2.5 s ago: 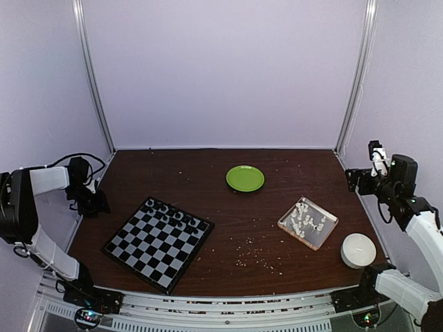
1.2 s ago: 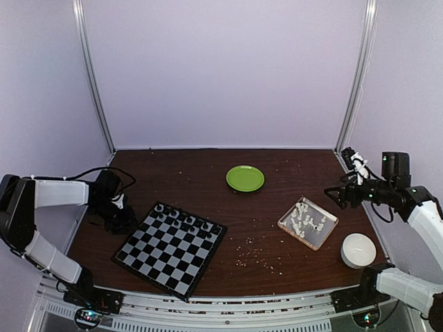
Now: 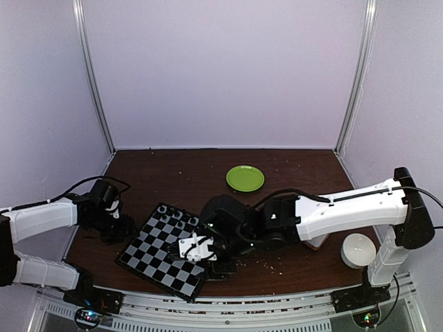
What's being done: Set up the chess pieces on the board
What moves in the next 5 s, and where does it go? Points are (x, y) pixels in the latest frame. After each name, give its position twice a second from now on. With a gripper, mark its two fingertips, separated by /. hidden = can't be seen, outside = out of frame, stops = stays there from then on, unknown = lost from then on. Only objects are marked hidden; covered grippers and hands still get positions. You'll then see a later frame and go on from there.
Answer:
chessboard with black pieces: (174, 248) (178, 247) (182, 246) (194, 233) (194, 233) (194, 233) (196, 233) (208, 232) (217, 231) stops
robot's left gripper: (123, 240)/(139, 234) (127, 245)/(143, 239) (134, 249)/(148, 243) (143, 250)/(158, 246) (138, 237)/(151, 234) (143, 223)/(143, 223) (142, 238)/(142, 238) (164, 241)/(164, 241) (161, 220)/(166, 220) (165, 142)/(179, 149) (178, 152)/(189, 161)
robot's right gripper: (197, 278)/(194, 249) (193, 302)/(189, 270) (194, 298)/(190, 266) (231, 268)/(231, 238) (257, 231)/(263, 204) (257, 220)/(262, 211) (251, 234)/(254, 227) (254, 236)/(257, 227) (274, 205)/(279, 194) (310, 197)/(318, 187) (314, 212)/(320, 203)

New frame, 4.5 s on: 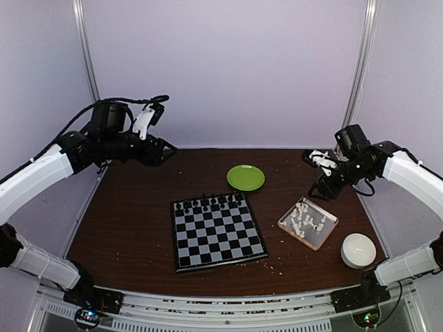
tall white chess piece: (307, 219) (307, 219) (307, 219) (307, 219) (307, 219) (307, 219) (307, 219) (306, 213) (298, 202) (265, 210) (236, 231)
robot's left gripper: (163, 145)/(177, 152) (178, 153)/(190, 161) (176, 149)/(188, 158) (176, 149)/(188, 158) (176, 149)/(188, 158) (176, 150)/(188, 158) (176, 150)/(188, 159) (177, 150)/(189, 159) (169, 154)/(182, 163) (158, 158)/(172, 169) (148, 150)/(164, 160)
robot's right gripper: (309, 194)/(317, 185) (314, 212)/(320, 203) (311, 214)/(315, 207) (306, 218)/(309, 213) (305, 217)/(307, 214) (305, 219)/(307, 215) (306, 219)/(307, 218) (308, 216)/(309, 214) (304, 200)/(305, 199) (268, 209)/(268, 207) (233, 230)/(233, 228)

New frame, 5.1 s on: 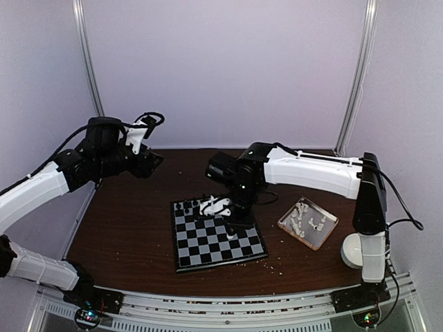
tall white chess piece: (230, 235) (227, 241) (224, 248) (223, 252) stops
robot's left gripper: (146, 148)/(162, 159) (141, 144)/(157, 155) (140, 144)/(156, 154) (140, 144)/(156, 155) (139, 143)/(156, 154) (139, 143)/(156, 154) (141, 144)/(158, 155) (173, 159)/(186, 169) (211, 185)/(223, 194) (221, 191)/(233, 201) (227, 198)/(240, 207)
robot's right gripper: (231, 233)/(231, 231) (228, 242)/(228, 239) (223, 247)/(223, 245) (223, 251)/(223, 249) (227, 253)/(227, 251) (226, 254)/(226, 249) (229, 257)/(228, 247) (273, 226)/(274, 216) (312, 208)/(317, 201) (320, 214)/(325, 208) (326, 221)/(330, 216)

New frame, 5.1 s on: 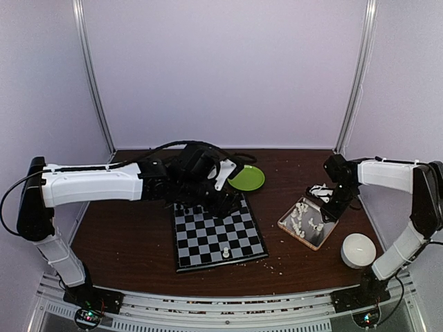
white pawn: (323, 219) (323, 219) (323, 219) (323, 216) (305, 207) (271, 224) (259, 233) (255, 238) stops
robot's left gripper: (227, 197)/(240, 207) (224, 197)/(237, 207) (224, 197)/(237, 207) (222, 196)/(236, 206) (202, 194)/(217, 205) (170, 195)/(187, 204) (163, 195)/(181, 202) (164, 195)/(181, 203) (164, 196)/(182, 203) (165, 196)/(182, 204) (190, 166)/(207, 177)
robot's right gripper: (325, 220)/(329, 216) (322, 219)/(325, 216) (322, 221)/(324, 218) (324, 212)/(325, 211) (307, 202)/(308, 201) (269, 223)/(270, 221) (256, 238)/(256, 237) (254, 241)/(254, 239) (252, 241)/(253, 236) (254, 237)/(254, 229) (292, 207)/(294, 200)

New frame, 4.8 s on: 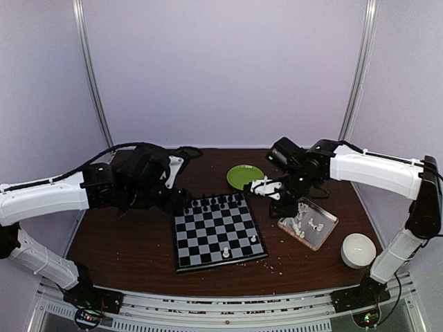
white pawn: (311, 222) (311, 222) (311, 222) (311, 222) (311, 222) (309, 222) (308, 221) (303, 203) (269, 212) (246, 233) (242, 240)
robot's left gripper: (174, 188)/(191, 198) (200, 160)/(214, 172) (200, 170)/(212, 181) (199, 168)/(212, 180) (198, 168)/(211, 180) (198, 168)/(211, 180) (198, 168)/(211, 180) (197, 167)/(211, 179) (171, 143)/(187, 154) (156, 136)/(173, 145) (155, 134)/(172, 143)
robot's right gripper: (271, 217)/(273, 209) (313, 203)/(317, 198) (316, 216)/(320, 212) (313, 222)/(316, 219) (311, 220)/(312, 219) (309, 220)/(311, 218) (309, 220)/(309, 219) (309, 199)/(310, 198) (270, 205)/(270, 204) (242, 235)/(242, 233) (244, 238)/(244, 236)

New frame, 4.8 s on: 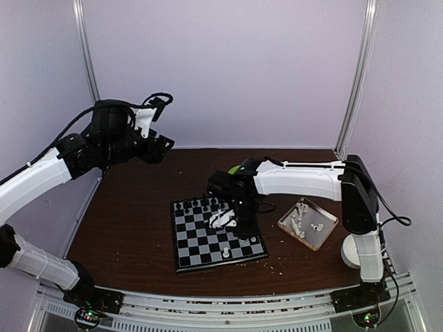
robot's left gripper: (155, 134)/(172, 143) (155, 134)/(172, 143) (155, 134)/(172, 143) (158, 136)/(175, 145) (166, 146)/(182, 155) (167, 145)/(183, 154) (169, 146)/(184, 155) (169, 147)/(185, 156) stops
robot's right gripper: (244, 238)/(244, 237) (244, 239)/(244, 237) (244, 242)/(244, 239) (255, 236)/(254, 229) (309, 221)/(311, 216) (313, 224)/(315, 219) (316, 227)/(319, 222) (313, 232)/(317, 226) (311, 230)/(315, 225) stops

